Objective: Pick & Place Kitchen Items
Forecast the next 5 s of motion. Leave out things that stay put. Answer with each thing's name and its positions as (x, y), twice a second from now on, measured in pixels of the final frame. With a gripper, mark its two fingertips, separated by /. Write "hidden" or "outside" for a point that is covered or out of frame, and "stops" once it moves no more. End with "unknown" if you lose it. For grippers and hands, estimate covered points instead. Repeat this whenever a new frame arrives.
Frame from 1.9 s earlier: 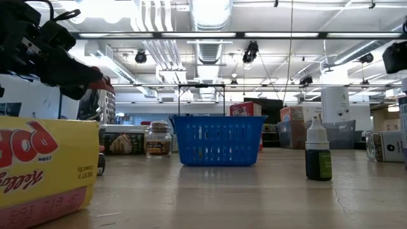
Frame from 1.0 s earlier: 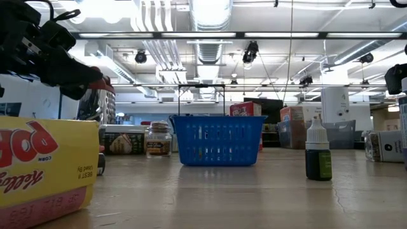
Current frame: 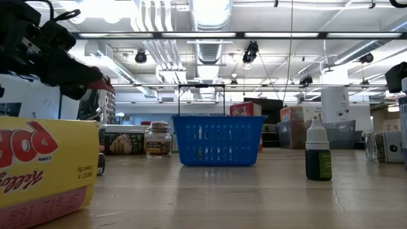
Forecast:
clear spice jar with white label: (393, 146) (391, 146) (378, 130) (344, 87) (316, 62) (292, 42) (280, 55) (268, 56) (255, 33) (250, 22) (245, 10)
robot's left gripper: (99, 85)/(99, 85) (101, 81)/(101, 81) (103, 75)/(103, 75) (110, 55)/(110, 55) (117, 53)/(117, 52) (142, 43)/(142, 41) (182, 44)/(182, 39) (202, 52)/(202, 25) (215, 51)/(213, 17) (226, 44)/(224, 7) (228, 23)/outside
robot's right gripper: outside outside outside (367, 92)/(356, 90) (328, 70)/(321, 65) (305, 57)/(297, 48) (293, 75)/(283, 59) (282, 75)/(273, 57) (266, 44)/(258, 25) (261, 33)/(253, 13) (257, 27)/(249, 6)

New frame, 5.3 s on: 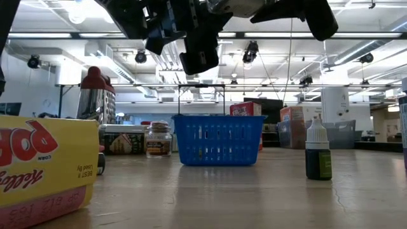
clear spice jar with white label: (242, 3) (238, 1) (234, 0) (233, 0) (247, 4) (254, 3) (257, 2) (258, 1) (258, 1) (259, 0) (262, 3)
robot's left gripper: (227, 18)/outside (228, 6)/outside (224, 1)/outside outside (252, 12)/outside (258, 31)/(262, 27) (260, 14)/(265, 9) (260, 16)/(266, 9) (261, 13)/(266, 7) (261, 13)/(267, 7) (259, 30)/(265, 24)
robot's right gripper: (251, 18)/outside (244, 22)/(237, 2) (243, 21)/(236, 0) (252, 31)/(246, 7) (298, 50)/(291, 43) (298, 37)/(293, 37) outside/(293, 5) outside outside outside outside/(250, 4)

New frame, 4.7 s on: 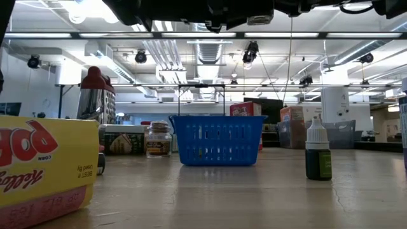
clear spice jar with white label: (259, 0) (265, 5) (280, 38) (285, 47) (286, 50) (286, 51) (287, 51) (290, 51) (291, 53) (277, 53) (259, 54)
robot's left gripper: (261, 14)/(266, 8) (247, 50)/(252, 48) (238, 37)/(239, 32) (242, 25)/(243, 16) (254, 31)/(255, 22) (264, 42)/(266, 34) (267, 39)/(269, 31) (274, 52)/(275, 45) (280, 49)/(282, 42) (278, 52)/(281, 46) (253, 53)/(253, 49)
robot's right gripper: outside (252, 8)/(253, 11) (276, 51)/(271, 54) (278, 55)/(273, 59) (280, 60)/(275, 63) (281, 61)/(275, 64) (282, 60)/(276, 63) (284, 59)/(277, 64) (286, 61)/(278, 65) stops

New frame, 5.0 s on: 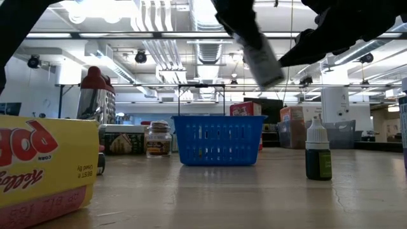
clear spice jar with white label: (259, 54) (179, 30) (100, 3) (19, 7) hidden hidden hidden hidden hidden hidden hidden
robot's left gripper: (253, 53)/(253, 49) (186, 30)/(184, 23) outside outside outside outside outside outside outside outside outside
robot's right gripper: (287, 60)/(276, 67) (289, 62)/(278, 70) (286, 52)/(284, 55) (292, 36)/(294, 35) stops

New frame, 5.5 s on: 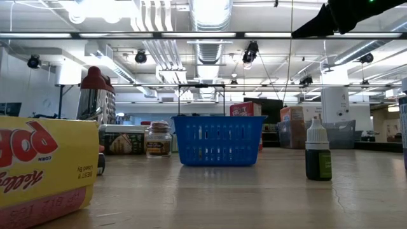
robot's left gripper: outside outside outside (32, 24)/(4, 2) outside outside outside outside outside (104, 55)/(95, 59) (123, 52)/(113, 53)

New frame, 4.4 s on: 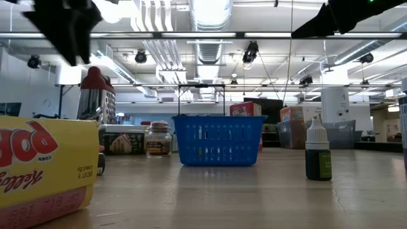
yellow Corn Pops cereal box: (46, 170) (46, 170) (46, 170) (46, 170) (46, 170) (46, 170) (46, 170) (46, 170) (44, 163) (42, 156) (40, 150)
robot's left gripper: (89, 60)/(78, 63) (128, 48)/(123, 52) (115, 36)/(90, 19) (77, 24)/(29, 6) (44, 40)/outside (30, 25)/outside (8, 43)/outside (13, 59)/outside (10, 83)/outside outside outside

